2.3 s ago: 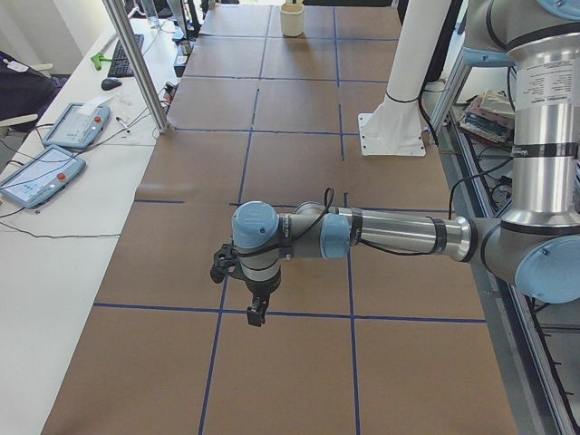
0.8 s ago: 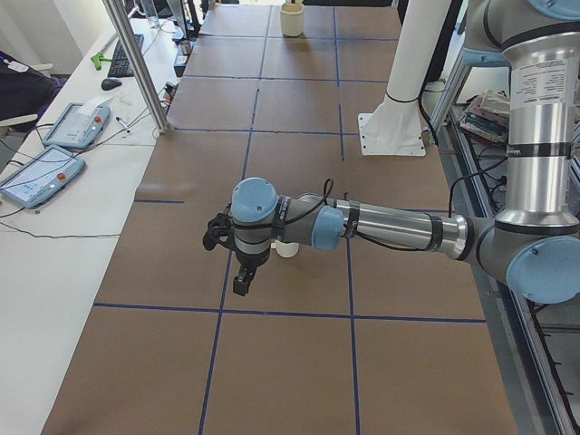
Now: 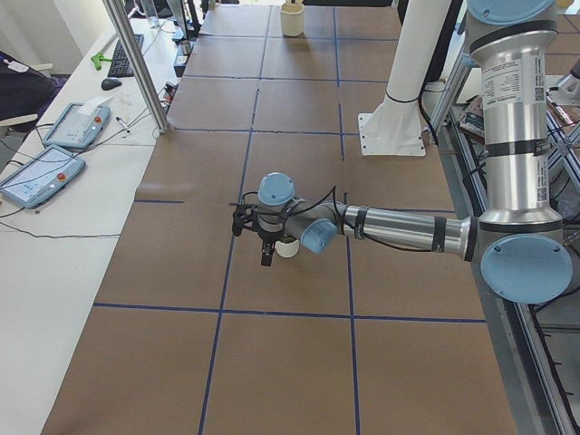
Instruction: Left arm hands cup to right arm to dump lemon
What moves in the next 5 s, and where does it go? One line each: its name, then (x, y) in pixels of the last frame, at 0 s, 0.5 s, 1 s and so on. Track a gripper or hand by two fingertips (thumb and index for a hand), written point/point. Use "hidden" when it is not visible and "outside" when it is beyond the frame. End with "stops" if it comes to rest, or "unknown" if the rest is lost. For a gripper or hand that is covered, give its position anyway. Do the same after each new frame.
white mug: (285, 244) (285, 244) (285, 243) (283, 226) (280, 209) (273, 186) (266, 159) (259, 131) (254, 110) (256, 106) (260, 102)
robot's left gripper: (266, 262)/(271, 236) (275, 261)/(278, 237) (283, 260)/(286, 238) (285, 249)/(286, 245) (288, 226)/(288, 225) (272, 189)/(272, 188) (266, 143)/(266, 142) (264, 120)/(264, 119) (261, 110)/(260, 109) (262, 106)/(261, 105) (266, 103)/(266, 103)
robot's right gripper: (295, 6)/outside (295, 6)/outside (295, 6)/outside (295, 6)/outside (294, 6)/outside (281, 14)/(274, 7) (271, 23)/(261, 17) (269, 37)/(256, 31) (278, 55)/(264, 51) (284, 77)/(268, 70) (291, 87)/(275, 79)

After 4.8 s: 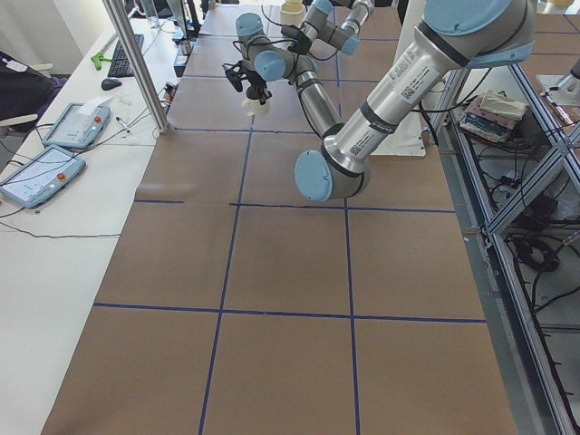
white mug: (257, 103) (266, 99) (276, 94) (281, 89) (283, 87) (283, 86) (283, 85) hidden hidden (275, 28) (281, 21)
robot's left gripper: (263, 104)/(263, 104) (272, 101)/(271, 101) (283, 96)/(283, 95) (288, 91)/(287, 90) (290, 86)/(289, 85) (293, 84)/(292, 82) (289, 84)/(276, 68) (280, 111)/(270, 94) (277, 146)/(275, 128) (274, 165)/(278, 148) (279, 166)/(281, 149)
robot's right gripper: (289, 85)/(273, 77) (292, 88)/(276, 80) (292, 89)/(276, 80) (293, 89)/(276, 81) (293, 90)/(277, 81) (292, 90)/(277, 82) (292, 91)/(277, 83) (290, 90)/(276, 82) (273, 72)/(264, 63) (277, 48)/(272, 41) (285, 32)/(280, 27)

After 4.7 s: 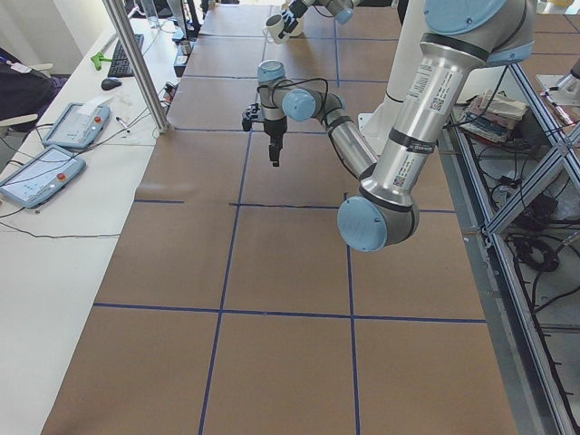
white mug: (275, 28) (284, 17) (291, 9) (295, 4) hidden hidden hidden (294, 1) stops
robot's left gripper: (276, 166)/(280, 150) (282, 164)/(283, 147) (285, 161)/(285, 144) stops
robot's right gripper: (280, 40)/(276, 33) (288, 29)/(284, 24) (295, 16)/(292, 13) (300, 5)/(299, 8) outside/(295, 9) outside/(294, 6) outside/(295, 3) outside outside outside outside

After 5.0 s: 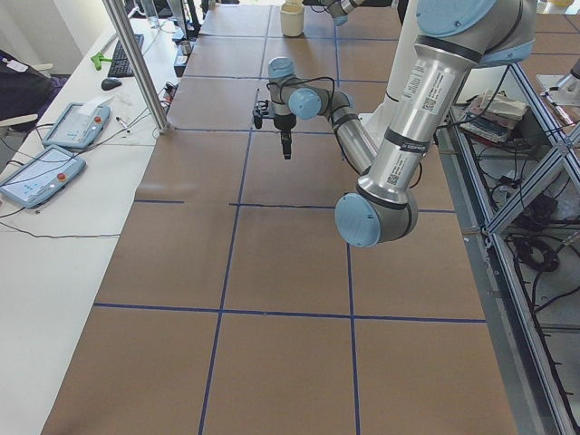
white mug: (294, 2) (294, 2) (295, 1) (295, 1) (295, 2) (295, 3) (291, 6) (285, 9) (279, 12) (271, 31) (261, 56)
robot's left gripper: (288, 159)/(287, 142) (288, 159)/(287, 143) (288, 159)/(287, 143) (288, 159)/(287, 143) (288, 160)/(287, 143) (288, 160)/(287, 143) (288, 160)/(287, 144) (288, 160)/(287, 144) (288, 158)/(287, 142) (287, 149)/(287, 132) (291, 136)/(290, 118)
robot's right gripper: outside outside outside outside/(299, 5) outside/(301, 9) (302, 5)/(300, 8) (300, 7)/(296, 5) (294, 14)/(289, 9) (284, 20)/(278, 15) (272, 36)/(264, 31) (268, 65)/(258, 59)

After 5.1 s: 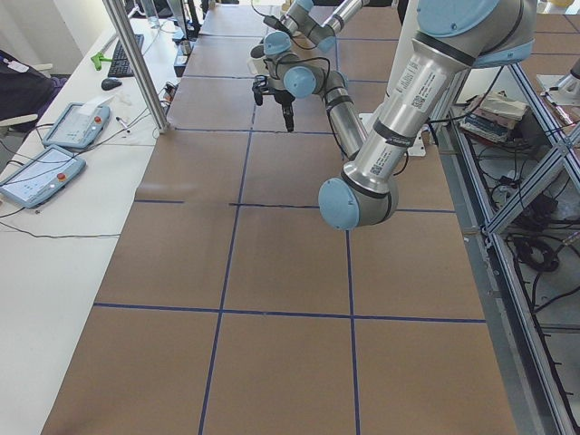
white mug: (259, 62) (266, 76) (272, 91) (275, 96) stops
robot's left gripper: (291, 131)/(288, 114) (286, 116)/(279, 99) (279, 107)/(271, 89) (277, 103)/(268, 86) (279, 102)/(271, 85) (285, 104)/(277, 88) (285, 103)/(279, 92) (285, 103)/(280, 93) (285, 102)/(282, 95) stops
robot's right gripper: (267, 71)/(257, 64) (274, 94)/(264, 85) (282, 104)/(271, 94) stops

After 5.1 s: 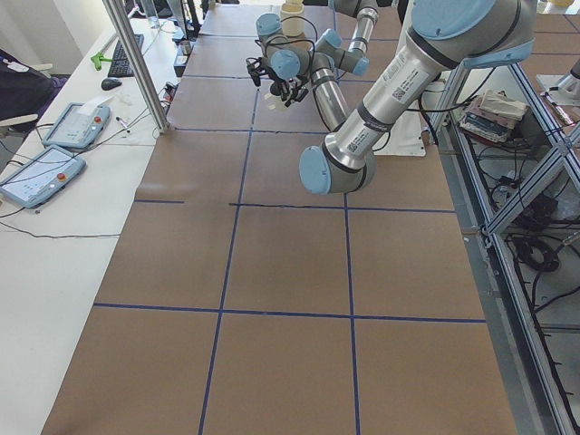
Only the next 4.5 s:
white mug: (276, 98) (277, 98) (277, 98) (278, 98) (278, 99) (274, 102) (269, 105) (265, 108) (261, 129) (257, 153)
human hand on the left: outside outside outside outside (42, 46)/(47, 55) (40, 51)/(47, 59) (38, 56)/(46, 63) (36, 62)/(45, 66) stops
human hand on the right: outside outside outside outside (34, 35)/(42, 38) (41, 48)/(49, 50) (49, 62)/(57, 64) (57, 76)/(65, 77) stops
robot's left gripper: (285, 101)/(283, 97) (285, 100)/(284, 99) (285, 99)/(285, 99) (285, 99)/(285, 98) (285, 99)/(285, 98) (284, 100)/(284, 100) (282, 104)/(281, 103) (272, 109)/(271, 108) (257, 131)/(257, 130) (255, 154)/(255, 154)

